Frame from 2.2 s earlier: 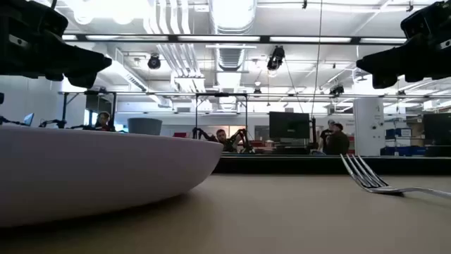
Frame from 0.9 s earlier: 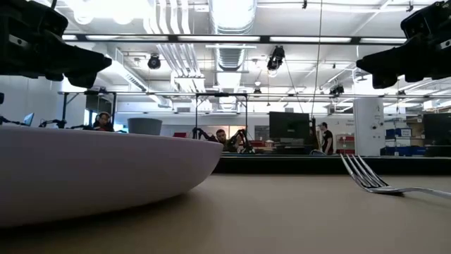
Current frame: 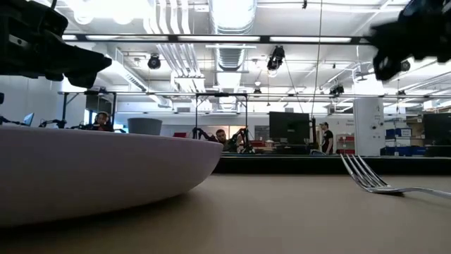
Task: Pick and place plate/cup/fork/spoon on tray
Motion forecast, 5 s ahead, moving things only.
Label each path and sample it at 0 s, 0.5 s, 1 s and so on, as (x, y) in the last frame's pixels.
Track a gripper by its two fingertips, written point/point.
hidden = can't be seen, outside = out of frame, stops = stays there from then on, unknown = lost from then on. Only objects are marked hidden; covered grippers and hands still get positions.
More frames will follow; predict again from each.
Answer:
blue-grey plastic cup: (145, 143) (145, 143) (145, 143) (145, 143) (145, 143) (145, 143) (145, 143) (145, 143) (145, 143) (155, 137) (193, 116)
robot's left gripper: (106, 65)/(100, 61) (106, 65)/(100, 61) (110, 45)/(104, 40) (108, 9)/outside (119, 33)/(116, 24) (146, 61)/(147, 56) (145, 64)/(146, 65) (149, 88)/(149, 87) (148, 111)/(149, 112) (146, 126)/(146, 127) (176, 97)/(176, 97)
robot's right gripper: (372, 23)/(366, 31) outside outside outside outside outside outside outside stops

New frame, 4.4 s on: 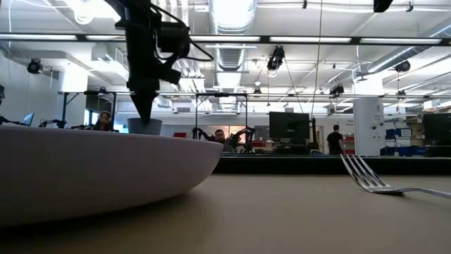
blue-grey plastic cup: (145, 143) (183, 121) (221, 100) (227, 131) (233, 133) (234, 134) (234, 138) (233, 140) stops
robot's left gripper: (147, 121)/(147, 123) (157, 116)/(157, 116) (221, 85)/(221, 85) (225, 124)/(225, 124) (234, 114)/(234, 114) (235, 114)/(235, 114) (229, 124)/(229, 124) (237, 117)/(237, 117) (234, 118)/(235, 118) (224, 50)/(225, 47) (175, 21)/(177, 15)

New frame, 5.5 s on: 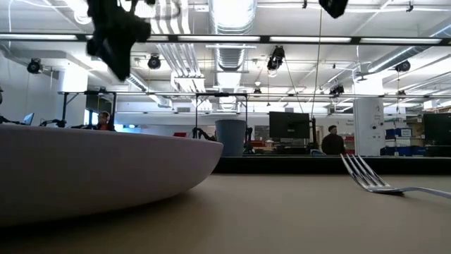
metal fork: (392, 183) (392, 183) (392, 183) (392, 183) (392, 183) (384, 183) (375, 183) (345, 69) (371, 80) (393, 94) (395, 122)
robot's left gripper: (122, 81)/(126, 77) (107, 116)/(112, 113) (115, 111)/(119, 107) (116, 110)/(118, 106) (116, 100)/(119, 95) (116, 93)/(118, 88) stops
robot's right gripper: outside outside (341, 18)/(343, 26) (378, 9)/(384, 22) outside (425, 128)/outside (437, 200)/(441, 202) (312, 47)/(312, 47) (371, 48)/(371, 48) (391, 96)/(391, 96) (392, 119)/(392, 119)

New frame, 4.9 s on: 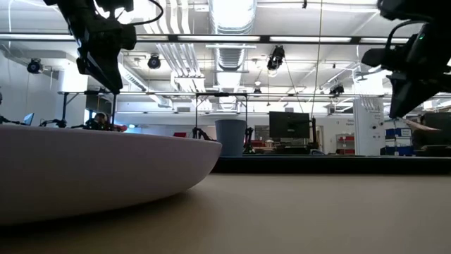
metal fork: (399, 119) (378, 138) (380, 150) (379, 160) (382, 163) stops
robot's right gripper: (395, 115)/(395, 115) (372, 134)/(372, 134) (376, 152)/(376, 152) (375, 167)/(376, 167) (376, 166)/(376, 166) (375, 166)/(376, 167) (353, 150)/(362, 152) (310, 93)/(315, 98) (245, 73)/(252, 82) (176, 79)/(196, 103) (163, 100)/(187, 124)

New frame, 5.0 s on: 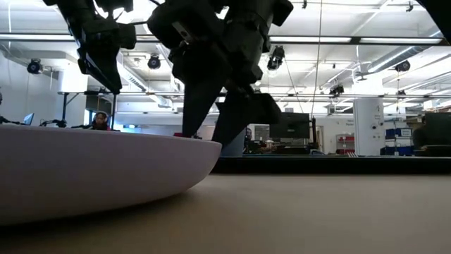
pale lavender plate: (93, 171) (93, 171) (103, 148) (149, 114) (227, 116) (305, 118) (313, 129) (300, 140) (295, 147) (295, 152) (296, 154)
robot's right gripper: (163, 100)/(187, 124) (147, 117)/(173, 141) (159, 135)/(159, 135) (228, 69)/(228, 69) (315, 47)/(315, 47) (333, 79)/(333, 79) (341, 106)/(341, 106) (334, 126)/(334, 126) (328, 146)/(328, 145) (336, 154)/(336, 154) (327, 154)/(334, 153)

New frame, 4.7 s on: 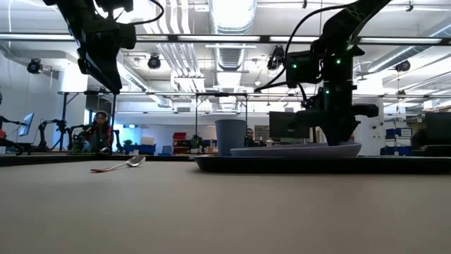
robot's right gripper: (330, 154)/(333, 153) (325, 152)/(334, 151) (297, 119)/(300, 121) (238, 99)/(242, 103) (201, 134)/(209, 139) (192, 146)/(198, 149) (195, 149)/(195, 149) (176, 144)/(176, 144) (191, 156)/(192, 156) (180, 157)/(181, 157) (143, 148)/(143, 148)

